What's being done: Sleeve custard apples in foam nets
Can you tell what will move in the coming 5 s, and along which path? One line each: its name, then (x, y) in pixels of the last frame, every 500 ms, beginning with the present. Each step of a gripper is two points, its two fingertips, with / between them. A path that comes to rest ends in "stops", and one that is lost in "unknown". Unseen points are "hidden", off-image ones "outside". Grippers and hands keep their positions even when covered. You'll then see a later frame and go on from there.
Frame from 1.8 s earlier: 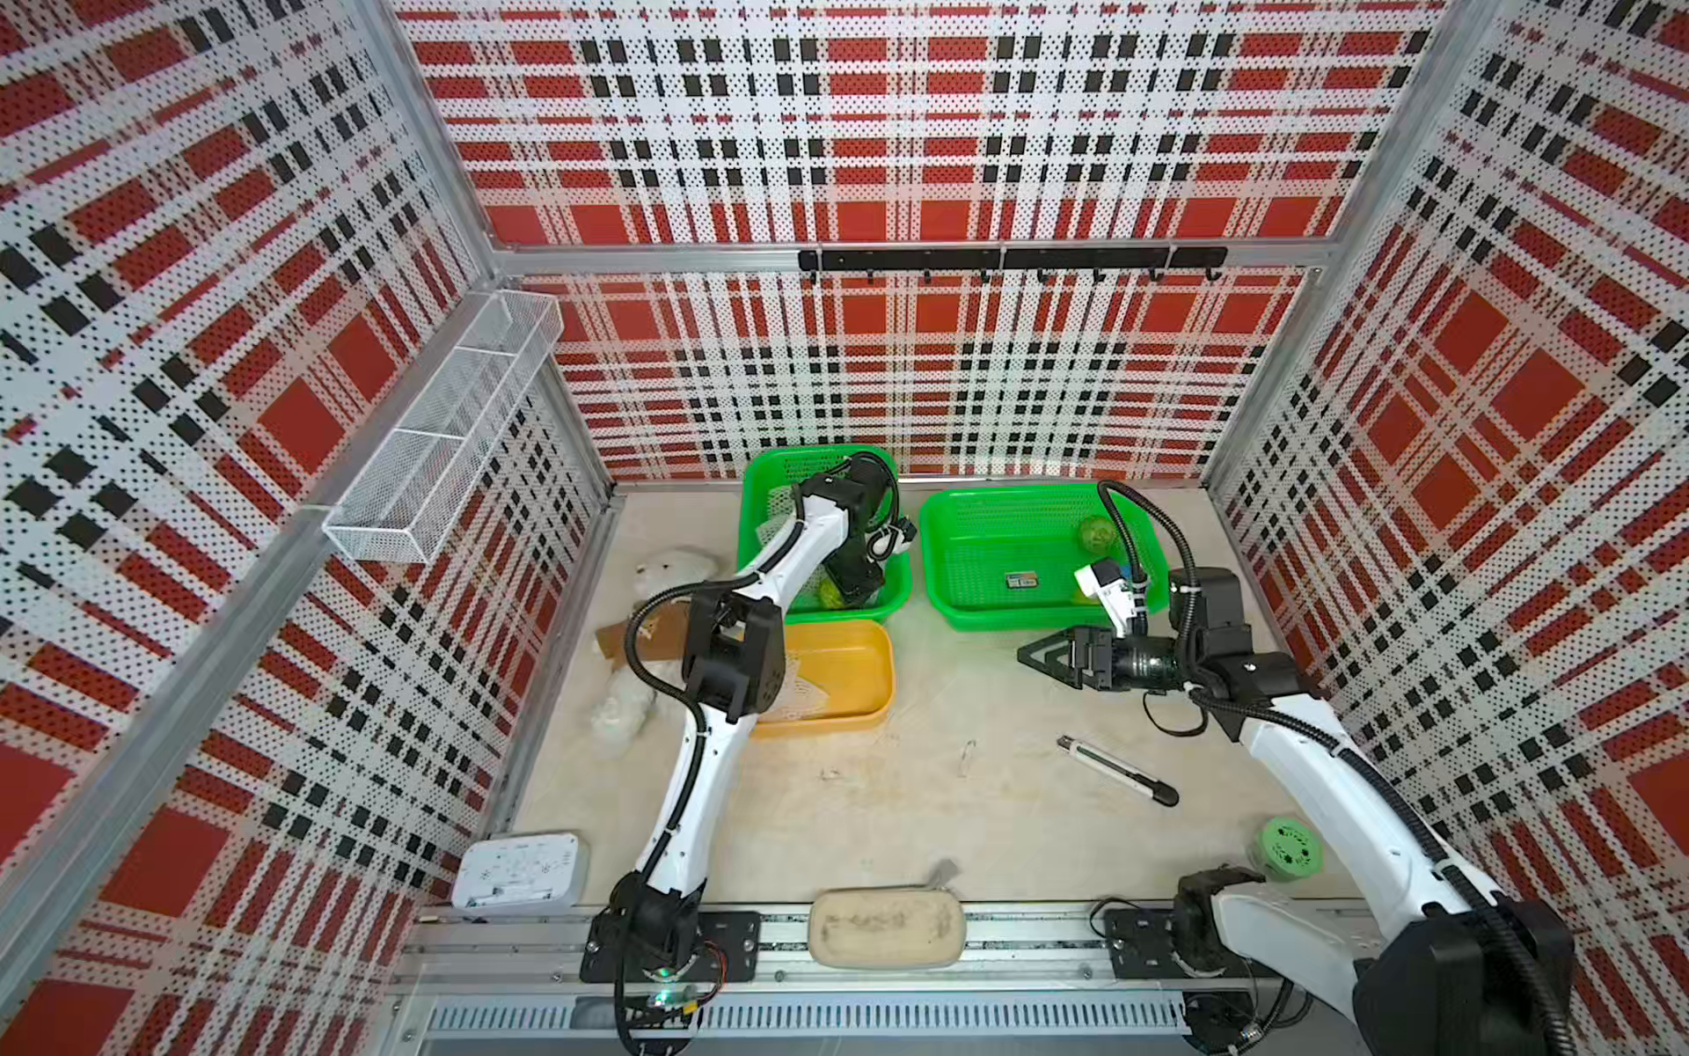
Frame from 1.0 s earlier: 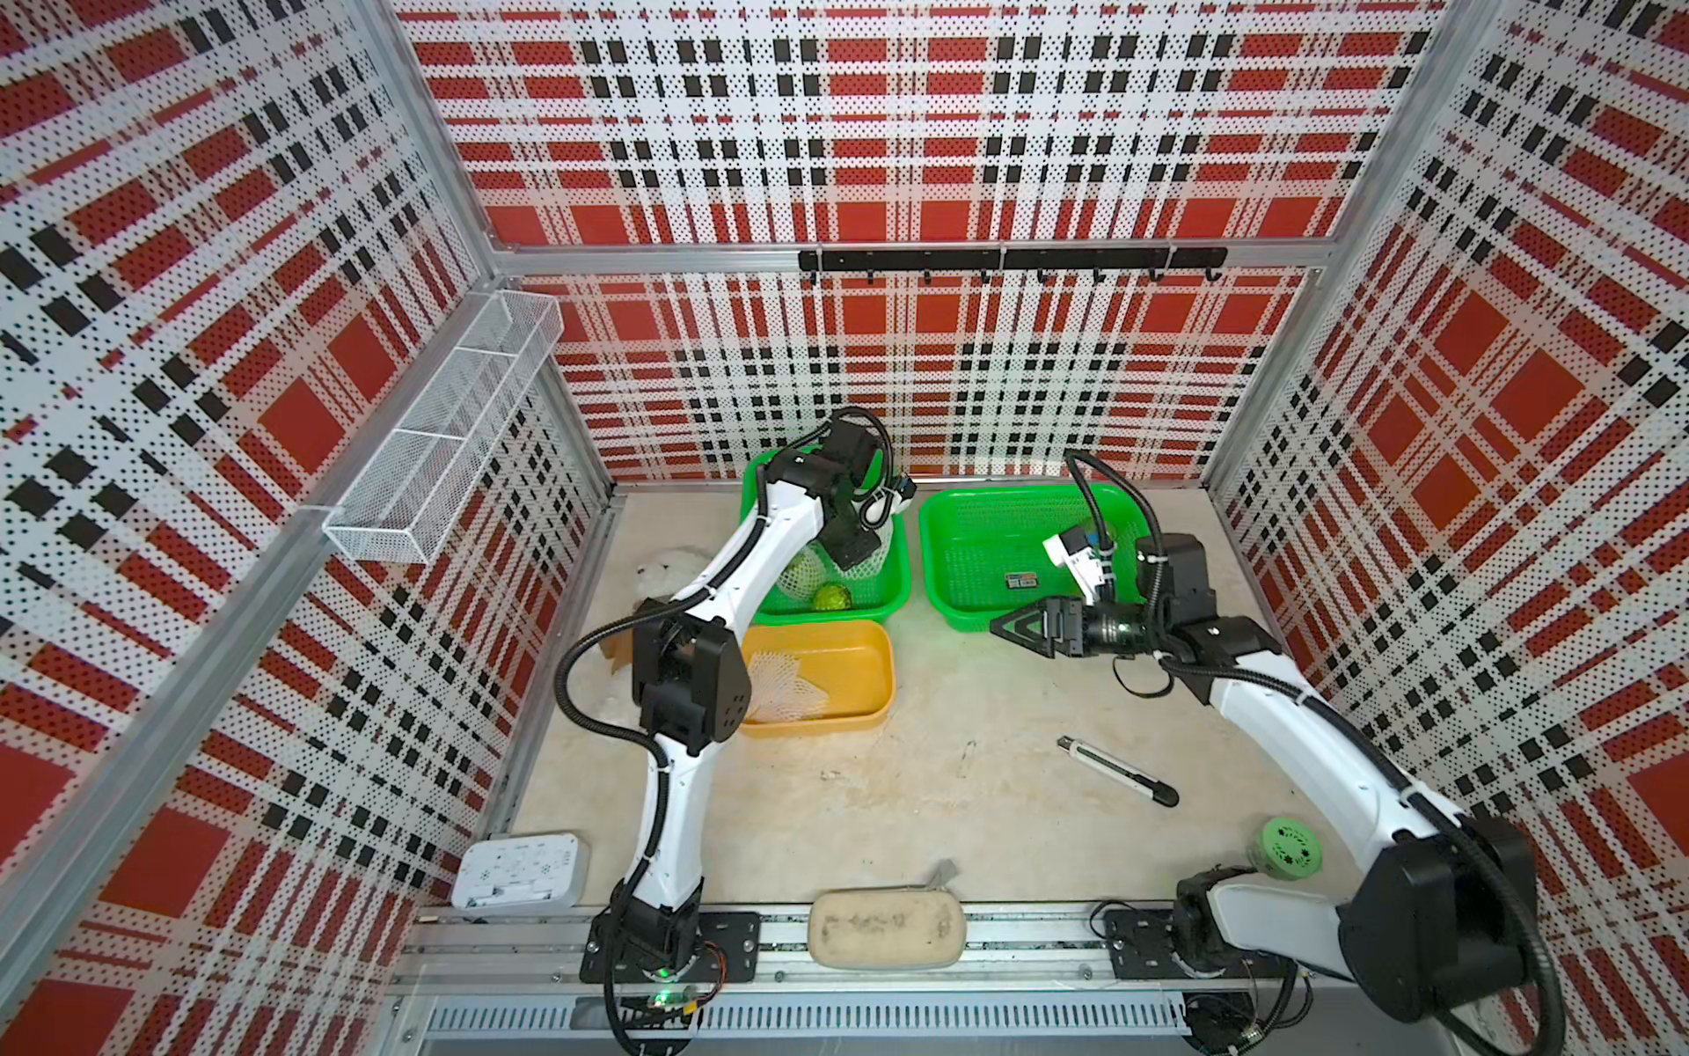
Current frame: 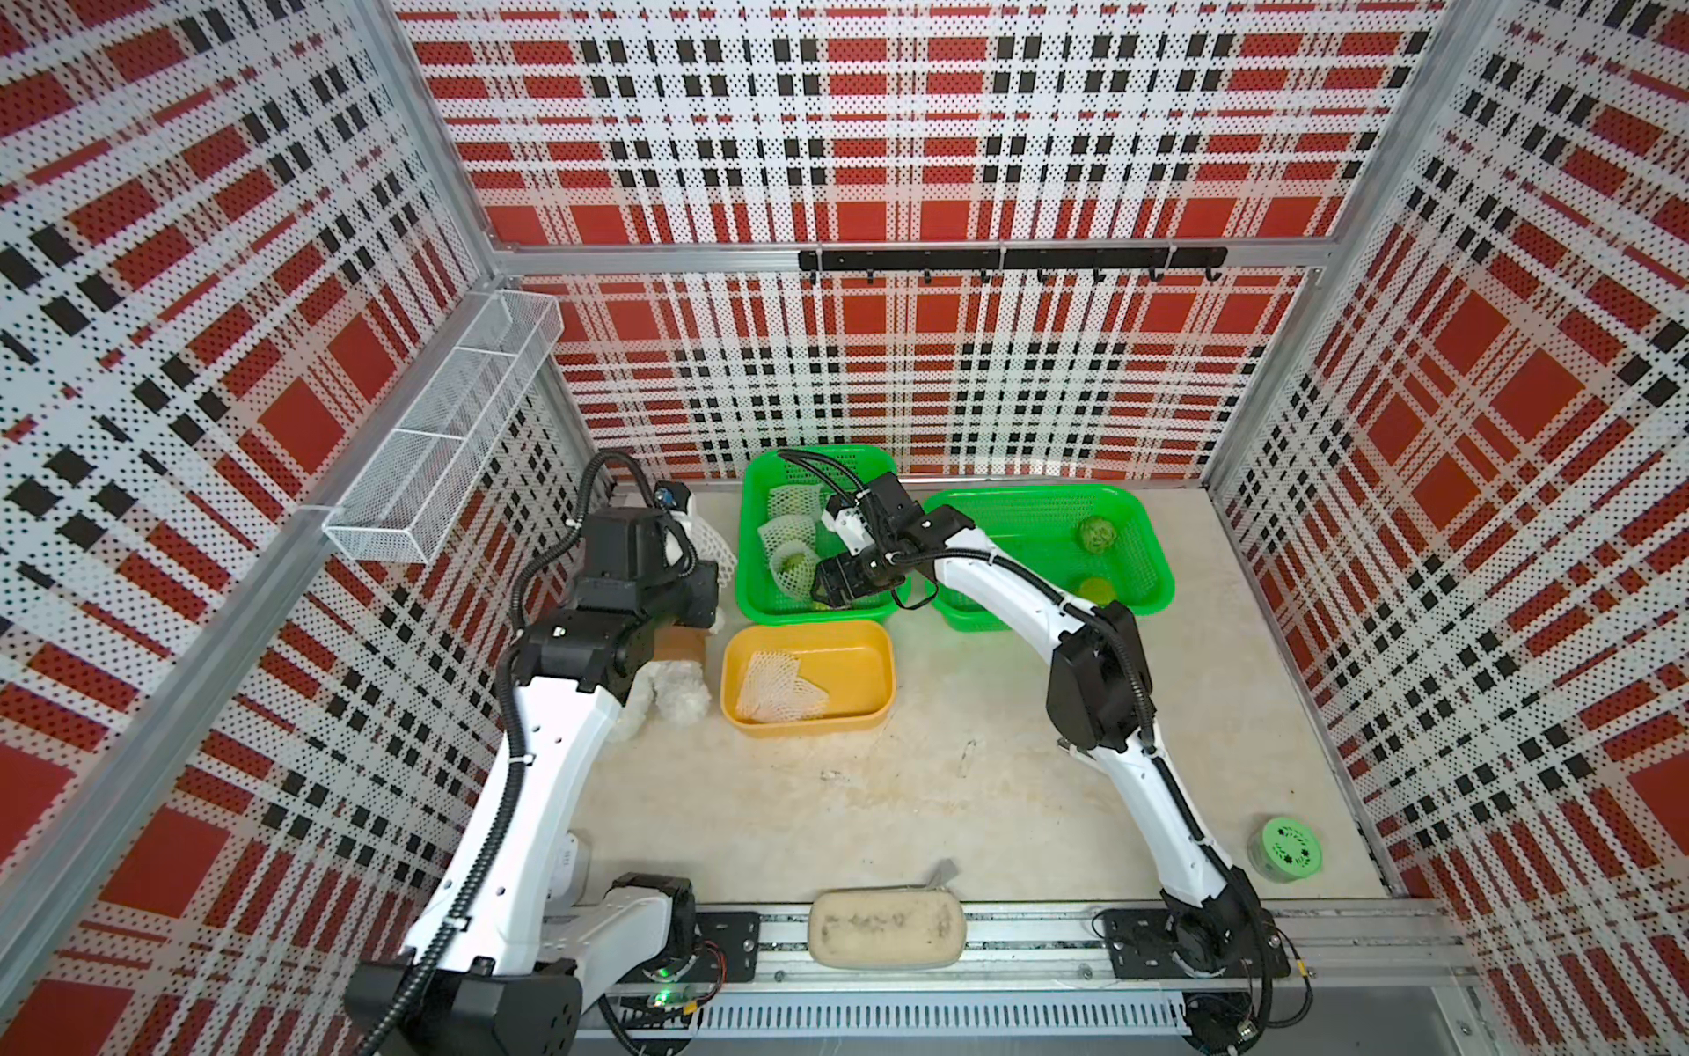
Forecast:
green custard apple: (829, 594) hidden hidden hidden hidden (975, 730) stops
white foam net: (707, 549) (723, 557) (731, 562) (792, 586) (854, 609) (903, 633) (905, 647) (904, 642) (908, 648) (935, 657) (950, 681)
robot's left gripper: (693, 572)/(697, 572) (712, 583)/(715, 583) (724, 585)/(728, 586) (728, 583)/(731, 584) (782, 589)/(785, 590) (905, 663)/(908, 665) (900, 664)/(903, 666) (904, 663)/(907, 664) (901, 666)/(905, 668) (881, 662)/(926, 690) (905, 688)/(922, 715)
robot's right gripper: (814, 592)/(856, 578) (808, 597)/(852, 584) (809, 601)/(842, 592) (815, 576)/(845, 567) (878, 579)/(910, 564) (966, 739)/(995, 721) (956, 710)/(1001, 676) (926, 683)/(953, 657) (934, 658)/(950, 646) (969, 636)/(971, 634) (974, 657)/(976, 654)

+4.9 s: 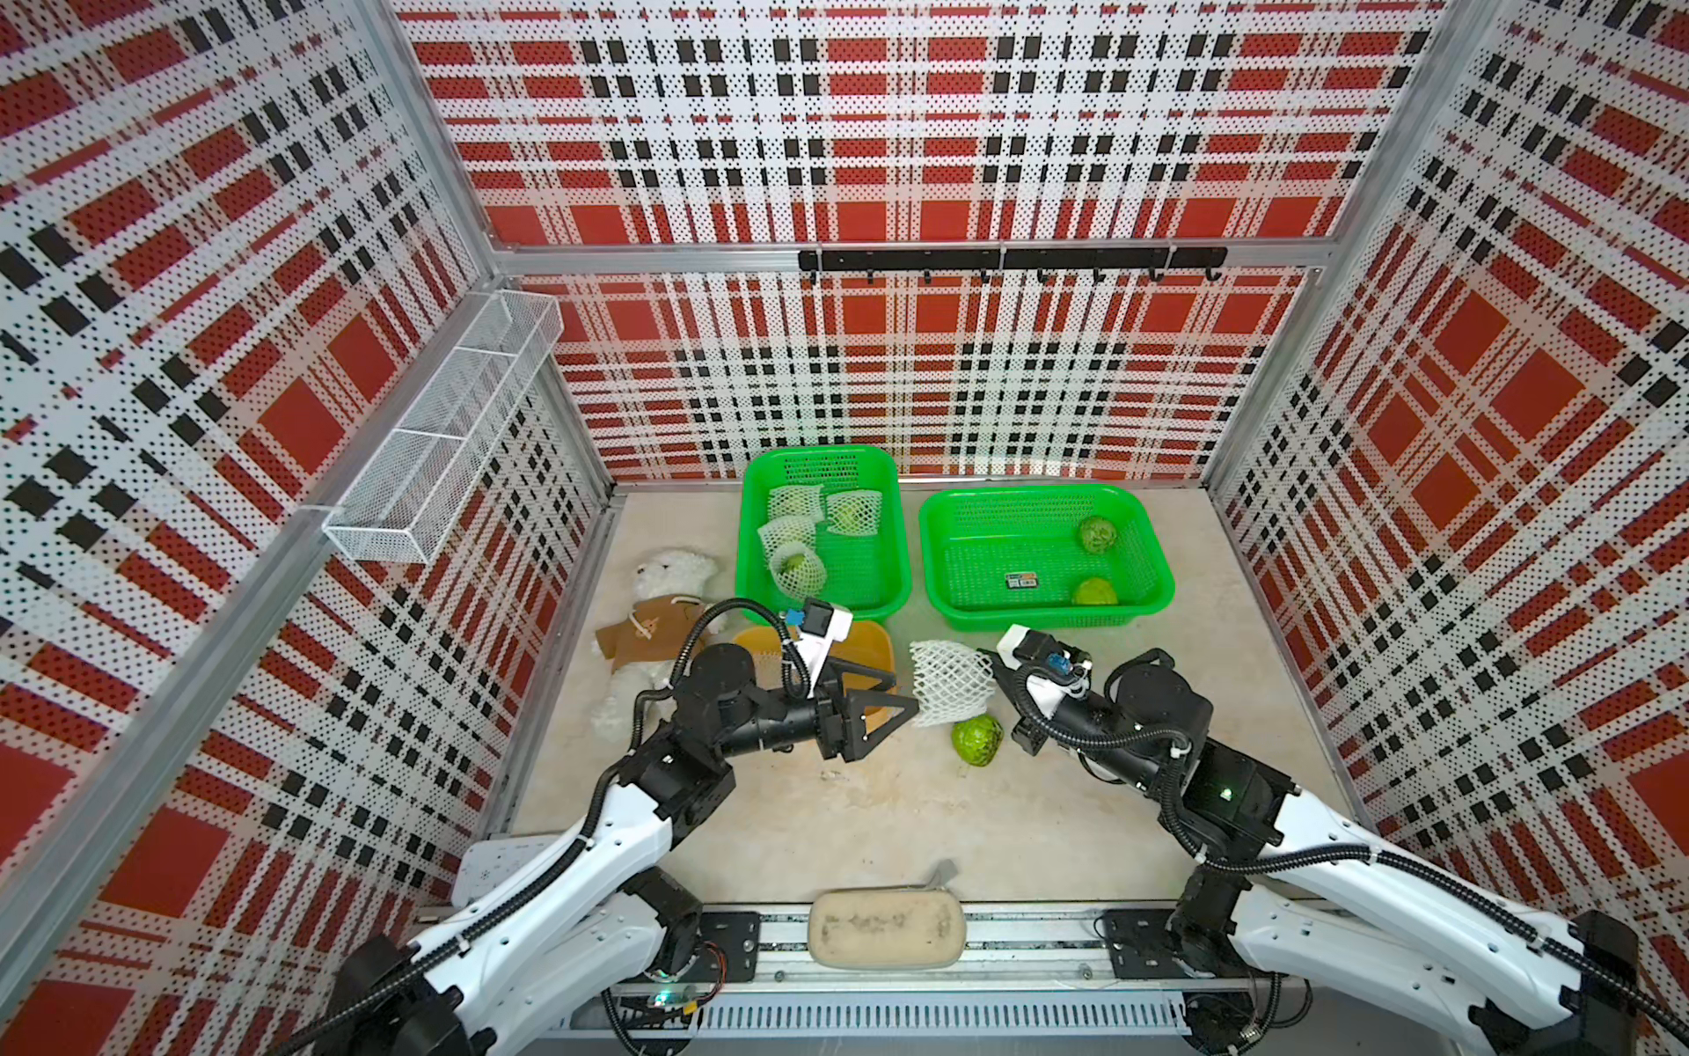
white foam net: (950, 678) (952, 691) (954, 703) (955, 710) hidden hidden hidden (976, 737) stops
robot's left gripper: (895, 679)/(916, 706) (930, 715)/(933, 719) (922, 710)/(924, 711) (935, 732)/(937, 734) (968, 741)/(971, 743) (964, 734)/(966, 736) (967, 731)/(969, 733) (963, 724)/(965, 726) (978, 732)/(980, 734) stops
robot's right gripper: (974, 657)/(976, 654) (975, 657)/(980, 649) (1015, 697)/(1081, 656) (1040, 708)/(1110, 681) (1024, 730)/(1088, 700) (1011, 747)/(1070, 718) (1004, 748)/(1061, 717) (988, 773)/(1041, 739) (964, 774)/(1015, 732) (947, 755)/(999, 715) (955, 734)/(992, 707)

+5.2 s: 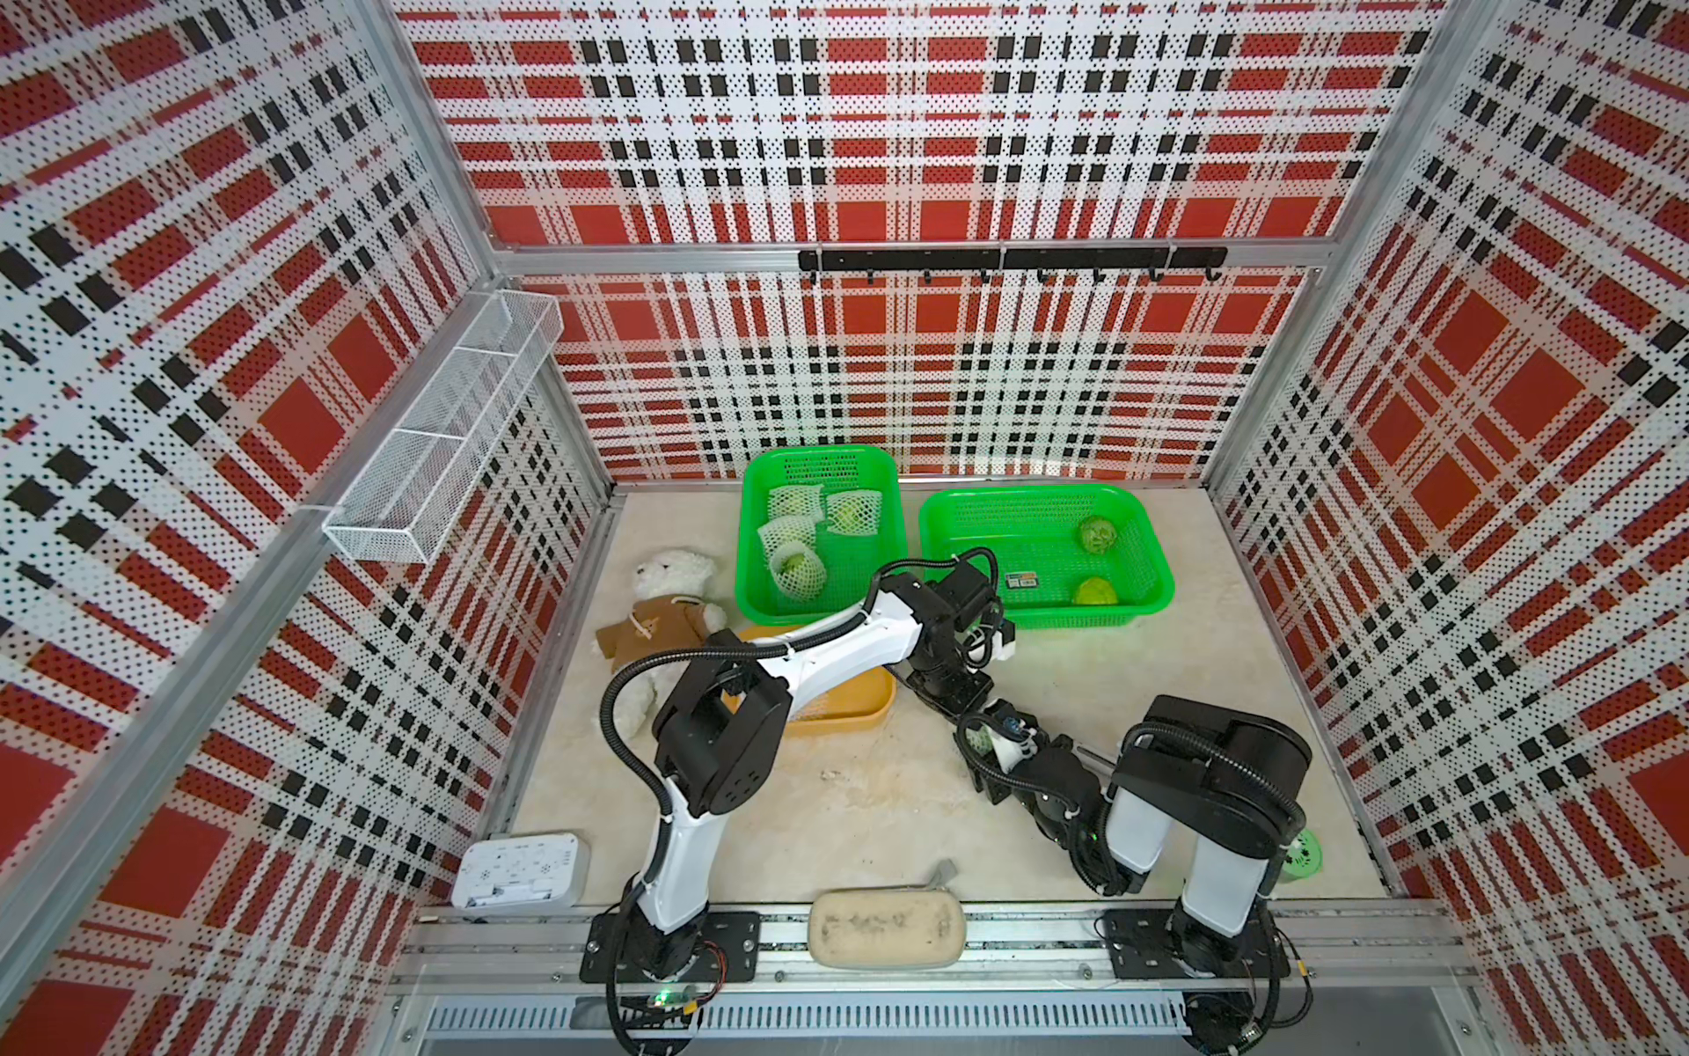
green custard apple: (982, 744) (983, 720) (988, 723) (1000, 744) (1010, 732) (1007, 724) (994, 710) (963, 680) (933, 647) (939, 667) (935, 664)
white foam net: (982, 742) (982, 717) (984, 718) (988, 734) (994, 723) (999, 720) (987, 704) (958, 672) (927, 641) (931, 659) (928, 656)
robot's left gripper: (972, 723)/(982, 730) (945, 659)/(993, 686) (945, 649)/(971, 703) (991, 699)/(996, 775) (994, 708)/(1003, 792) (1000, 705)/(1014, 767) (991, 687)/(1010, 748) (947, 655)/(976, 708) (915, 627)/(947, 671) (925, 647)/(951, 696) (923, 644)/(949, 693)
robot's right gripper: (958, 734)/(995, 708) (956, 727)/(991, 700) (973, 729)/(996, 698) (979, 767)/(988, 742) (979, 742)/(991, 732) (978, 729)/(993, 724) (979, 721)/(992, 712) (981, 718)/(998, 709) (990, 666)/(1008, 660) (974, 663)/(980, 658) (966, 670)/(968, 668)

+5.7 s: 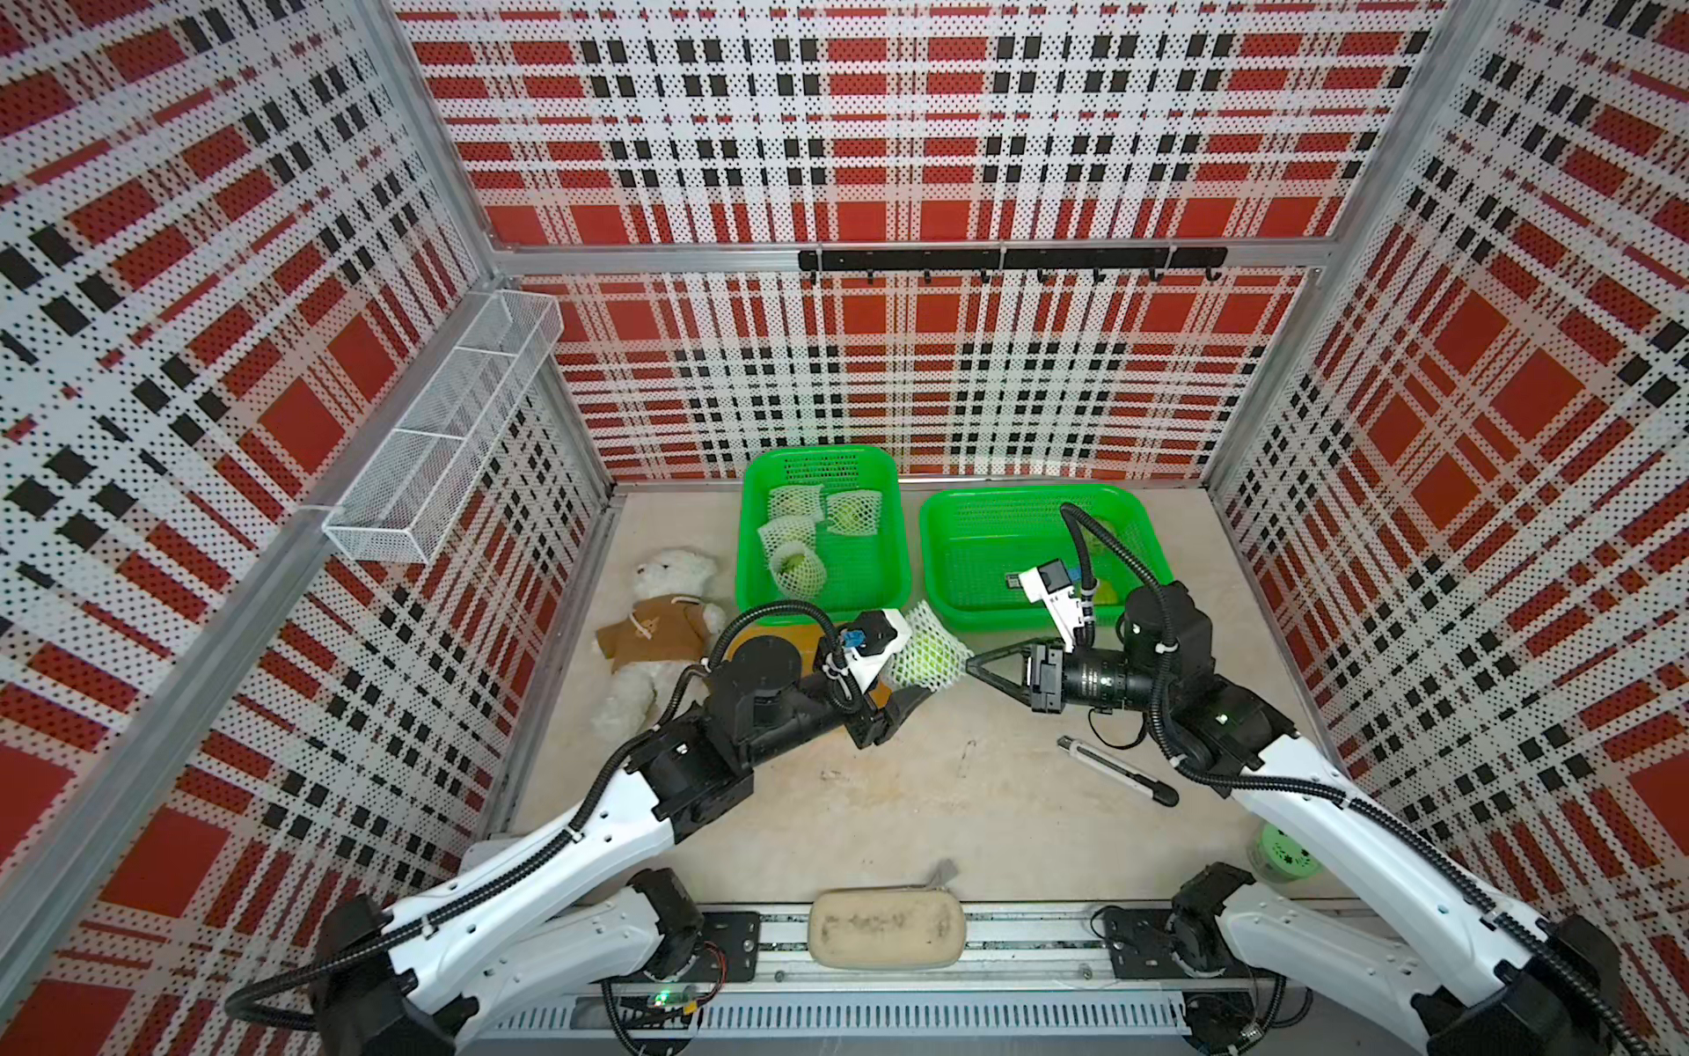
green custard apple: (929, 660) (911, 638) (904, 636) (914, 666) (915, 674) (912, 667) (904, 653) (908, 615) (909, 592) (912, 593) (920, 609)
white foam net: (924, 652) (903, 628) (892, 615) (901, 629) (902, 637) (903, 630) (892, 620) (895, 599) (895, 572) (897, 565) (906, 578)
robot's left gripper: (904, 632)/(936, 677) (888, 620)/(923, 662) (885, 608)/(905, 646) (900, 634)/(911, 676) (902, 638)/(912, 680) (895, 629)/(908, 669) (882, 615)/(902, 653) (876, 610)/(905, 645) (899, 591)/(924, 616) (903, 571)/(904, 596) (919, 587)/(910, 614)
robot's right gripper: (966, 666)/(968, 666) (961, 666)/(973, 662) (969, 676)/(975, 654) (946, 691)/(947, 663) (942, 673)/(942, 667) (945, 668)/(946, 666) (945, 668)/(945, 667) (942, 672)/(948, 652) (966, 643)/(988, 616) (967, 651)/(974, 622) (950, 648)/(950, 630)

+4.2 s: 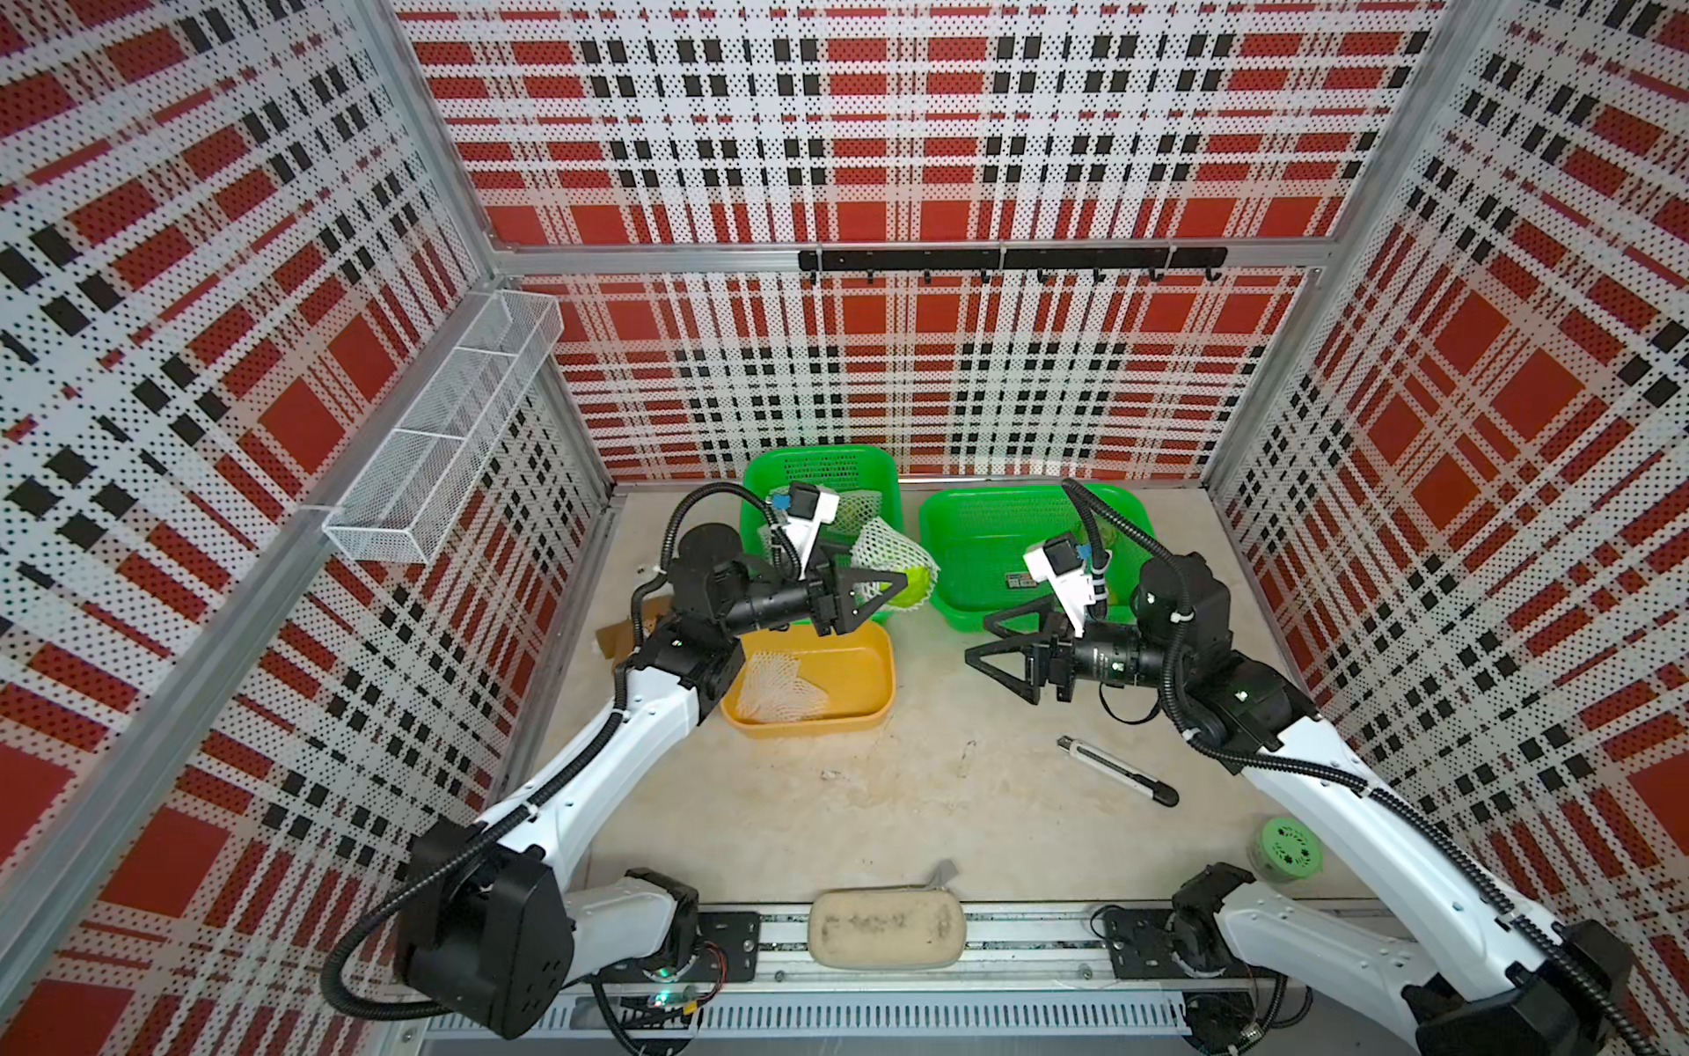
green custard apple: (908, 583) (915, 599) (923, 616) (927, 627) (918, 621) (916, 626) (923, 642) (941, 657) (979, 687) (980, 718) (972, 748)
white foam net: (892, 557) (900, 570) (909, 583) (914, 593) (903, 589) (902, 593) (910, 606) (927, 622) (967, 668) (975, 703) (972, 735)
robot's left gripper: (889, 560)/(905, 581) (912, 582)/(908, 610) (919, 591)/(909, 619) (916, 595)/(920, 622) (900, 588)/(916, 617) (897, 594)/(916, 624) (910, 610)/(919, 646) (927, 621)/(944, 659) (951, 649)/(977, 684) (976, 718)/(1005, 751) (945, 703)/(991, 749)
robot's right gripper: (967, 654)/(984, 624) (964, 650)/(965, 618) (948, 636)/(948, 634) (959, 632)/(959, 630) (959, 634)/(960, 633) (955, 642)/(961, 627) (941, 644)/(950, 625) (944, 639)/(945, 638) (970, 675)/(971, 674) (1008, 748)/(1010, 748) (997, 751)/(998, 751)

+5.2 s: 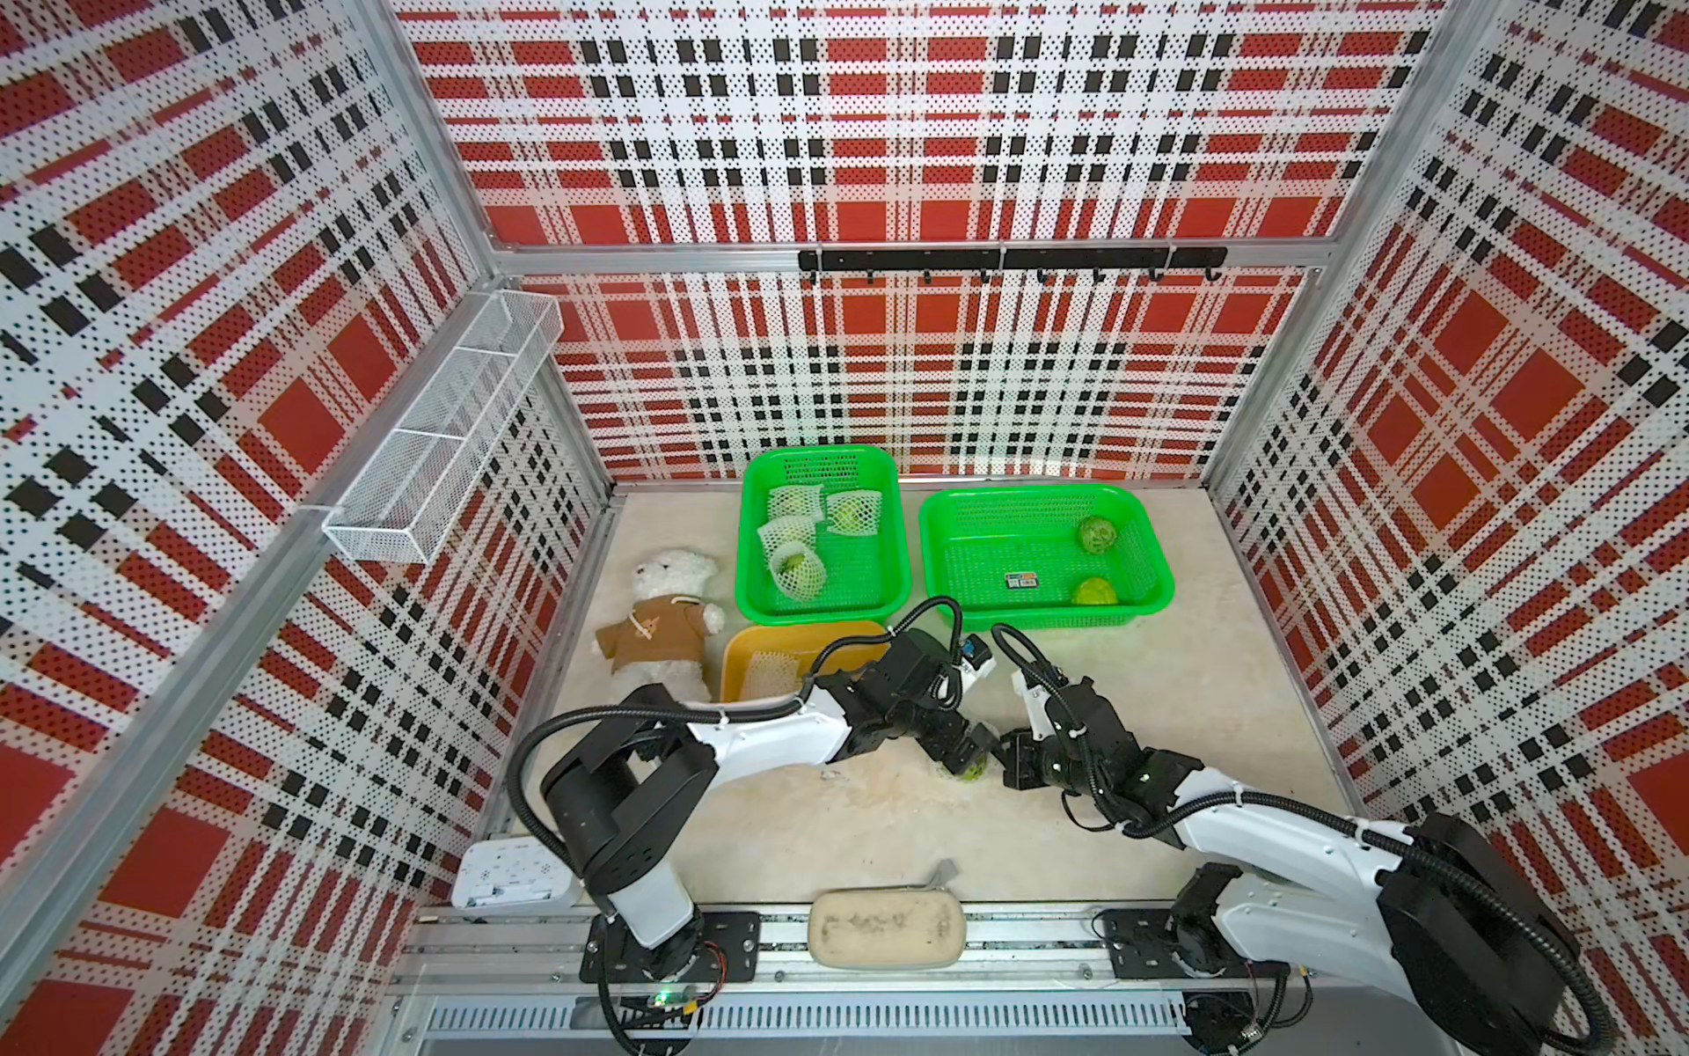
green custard apple: (968, 760) (966, 752) (963, 750) (977, 748) (984, 747) hidden hidden (921, 657) (905, 649) stops
white foam net: (971, 747) (961, 744) (961, 739) (974, 734) (982, 731) hidden hidden (926, 649) (908, 644) stops
robot's left gripper: (950, 695)/(993, 743) (925, 717)/(964, 773) (912, 719)/(949, 767) (919, 705)/(962, 754) (906, 683)/(954, 731) (979, 716)/(1019, 767) (971, 718)/(1001, 756) (879, 579)/(918, 600) (905, 591)/(952, 625) (805, 596)/(870, 618) (744, 624)/(811, 636)
robot's right gripper: (990, 746)/(992, 746) (981, 739)/(983, 738) (974, 746)/(976, 746) (968, 763)/(984, 757) (991, 726)/(1044, 718) (1063, 692)/(1126, 707) (1064, 681)/(1124, 690) (1039, 640)/(1092, 634) (1025, 633)/(1074, 624) (940, 702)/(982, 679) (892, 655)/(934, 626)

